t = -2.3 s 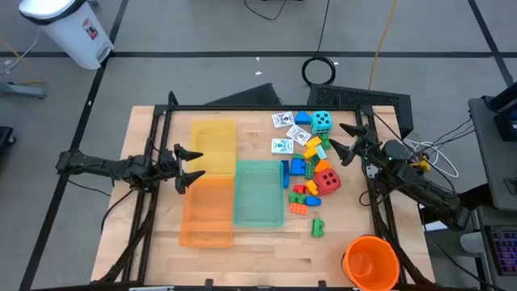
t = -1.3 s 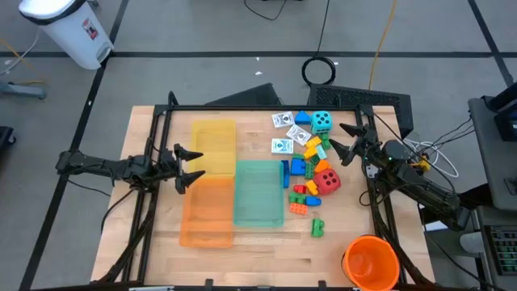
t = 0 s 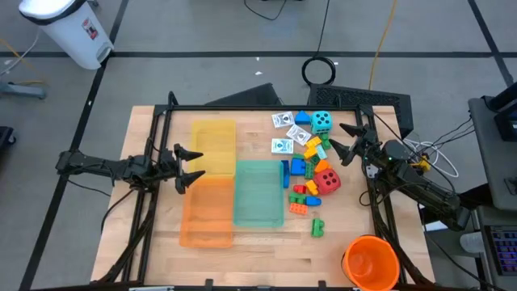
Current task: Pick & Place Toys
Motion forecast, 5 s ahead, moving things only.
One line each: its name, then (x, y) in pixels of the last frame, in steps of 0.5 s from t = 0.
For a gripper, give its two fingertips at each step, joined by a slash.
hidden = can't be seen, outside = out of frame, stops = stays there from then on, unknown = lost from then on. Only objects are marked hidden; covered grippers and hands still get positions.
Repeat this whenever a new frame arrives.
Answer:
robot's right gripper: (328, 142)/(337, 129) (328, 142)/(337, 129) (328, 142)/(337, 129) (328, 142)/(337, 129) (328, 142)/(337, 129) (328, 145)/(329, 140) (328, 145)/(329, 140) (327, 143)/(331, 136) (316, 141)/(321, 128) (292, 141)/(300, 125) (299, 146)/(306, 130)

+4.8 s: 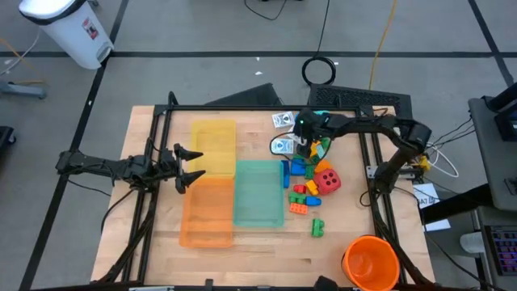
robot's right gripper: (299, 146)/(305, 130) (301, 145)/(305, 134) (302, 137)/(303, 134) (299, 135)/(300, 132) (300, 136)/(309, 122) (301, 143)/(309, 129) (303, 152)/(306, 136) (291, 155)/(293, 140) (301, 145)/(308, 131) (303, 148)/(309, 136) (304, 146)/(307, 136)

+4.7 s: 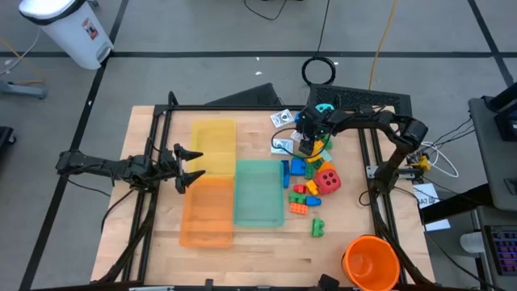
white card with dark print: (301, 137) (297, 136) (292, 136) (282, 139) (275, 141) (269, 143) (259, 144) (240, 140) (220, 137) (215, 139) (218, 140)
robot's left gripper: (204, 155)/(206, 171) (204, 155)/(206, 171) (198, 145)/(200, 158) (202, 140)/(205, 151) (235, 132)/(245, 144) (250, 132)/(261, 145) (254, 135)/(261, 145) (255, 136)/(256, 138) (219, 133)/(221, 134) (214, 136)/(216, 136) (212, 136)/(219, 137)
robot's right gripper: (304, 148)/(308, 138) (301, 142)/(305, 131) (294, 146)/(296, 132) (282, 148)/(285, 135) (273, 147)/(275, 134) (271, 145)/(273, 132) (264, 151)/(266, 139) (265, 153)/(269, 138) (281, 157)/(286, 141) stops

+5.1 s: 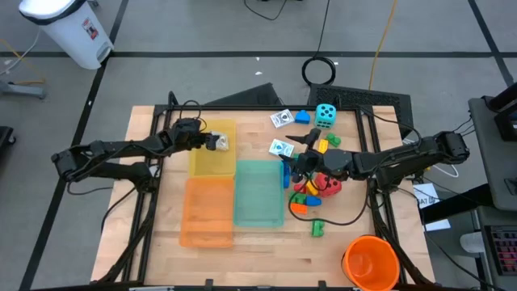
white card with blue print: (281, 149) (281, 149) (281, 149) (285, 147) (290, 144) (290, 145) (290, 145) (292, 133) (277, 145) (277, 144) (262, 136)
robot's left gripper: (211, 134)/(220, 136) (205, 122)/(215, 124) (206, 120)/(215, 122) (205, 118)/(214, 120) (206, 119)/(215, 121) (206, 120)/(215, 122) (207, 121)/(215, 123) (222, 121)/(228, 126) (249, 134)/(253, 143) (270, 140)/(276, 150) (273, 143)/(275, 144)
robot's right gripper: (280, 153)/(286, 137) (281, 147)/(288, 131) (287, 147)/(293, 133) (282, 156)/(286, 141) (289, 146)/(295, 131) (291, 154)/(294, 139) (296, 153)/(299, 142) (293, 141)/(297, 128) (278, 151)/(281, 138) stops

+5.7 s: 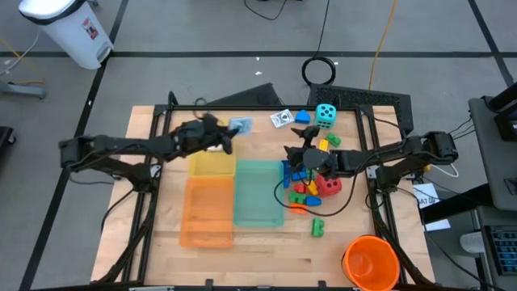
white card with blue print: (240, 126) (218, 134) (219, 138) (221, 139) (221, 140) (221, 142) stops
robot's left gripper: (236, 128)/(238, 129) (214, 136)/(216, 136) (219, 142)/(221, 142) (218, 143)/(225, 145) (217, 139)/(223, 141) (213, 132)/(219, 135) (212, 130)/(217, 133) (212, 130)/(217, 133) (212, 130)/(218, 133) (212, 133)/(217, 136) (202, 132)/(208, 134)
robot's right gripper: (285, 145)/(292, 129) (284, 144)/(291, 128) (282, 145)/(288, 130) (282, 146)/(288, 131) (275, 161)/(279, 144) (263, 179)/(263, 162) (247, 179)/(247, 178) (242, 173)/(242, 172) (239, 174)/(239, 174) (242, 183)/(242, 183) (255, 160)/(255, 160)

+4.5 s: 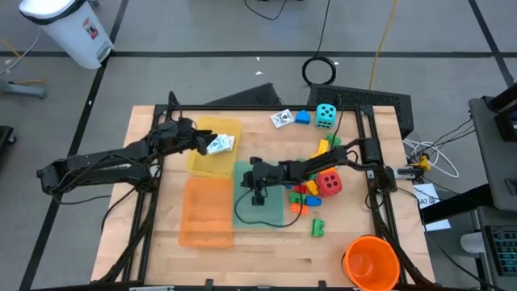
white card with dark print: (282, 118) (282, 118) (283, 121) (283, 125) (283, 132) (282, 140) (281, 146) stops
robot's left gripper: (212, 132)/(218, 135) (202, 132)/(208, 134) stops
robot's right gripper: (241, 183)/(241, 183) (254, 163)/(254, 163) (278, 119)/(278, 119) (277, 132)/(277, 132) (281, 120)/(281, 120) (294, 130)/(294, 130) (285, 142)/(285, 140) (284, 154)/(285, 139) (286, 153)/(287, 137) (284, 142)/(288, 125) (287, 148)/(289, 132)

